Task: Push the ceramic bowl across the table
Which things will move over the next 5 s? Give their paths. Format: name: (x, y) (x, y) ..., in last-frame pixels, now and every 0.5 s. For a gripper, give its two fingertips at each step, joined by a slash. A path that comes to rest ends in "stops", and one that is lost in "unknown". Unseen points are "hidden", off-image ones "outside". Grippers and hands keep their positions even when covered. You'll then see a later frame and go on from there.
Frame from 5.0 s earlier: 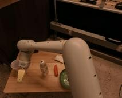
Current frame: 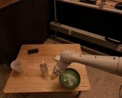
robot's right gripper: (51, 78)/(51, 77) (52, 78)/(52, 77) (53, 77)/(53, 76) (53, 78)/(54, 74) (54, 78)/(55, 74) (54, 78)/(55, 74) (54, 79)/(56, 72) (59, 79)/(63, 70) (64, 77)/(66, 73) (66, 75)/(66, 74) (66, 74)/(66, 74)

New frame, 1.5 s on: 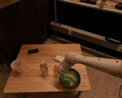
robot's right gripper: (53, 78)/(54, 74) (54, 78)/(55, 74) (54, 78)/(55, 74) (54, 79)/(56, 72) (59, 79)/(63, 70) (64, 77)/(66, 73) (66, 75)/(66, 74) (66, 74)/(66, 74) (63, 74)/(63, 72) (63, 74)/(65, 71) (62, 73)/(63, 70)

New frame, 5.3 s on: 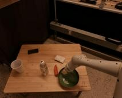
green ceramic bowl: (69, 77) (68, 77) (68, 76) (67, 75) (67, 75) (66, 74) (65, 73) (64, 71) (63, 70) (62, 69) (62, 67)
orange carrot: (56, 71) (56, 71) (56, 71) (56, 71) (56, 71) (55, 71) (55, 71) (54, 70) (53, 70) (52, 69) (52, 69)
robot's right gripper: (61, 73)/(63, 70) (61, 72)/(63, 69) (61, 72)/(63, 69) (61, 71)/(63, 68) (61, 69)/(62, 68) (61, 68)/(61, 67) (60, 67)/(61, 66) (59, 66)/(60, 66) (58, 65)/(59, 64) (58, 63)/(58, 63) (57, 62)/(57, 61)

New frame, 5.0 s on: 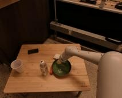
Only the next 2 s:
green ceramic bowl: (62, 67) (61, 66) (60, 65) (60, 64) (59, 63)
white sponge: (58, 57) (58, 56) (57, 55) (57, 55) (57, 54)
robot's right gripper: (57, 62)/(57, 61) (56, 60)/(57, 60) (56, 59)/(56, 58) (55, 58)/(56, 57) (52, 61)/(57, 55)

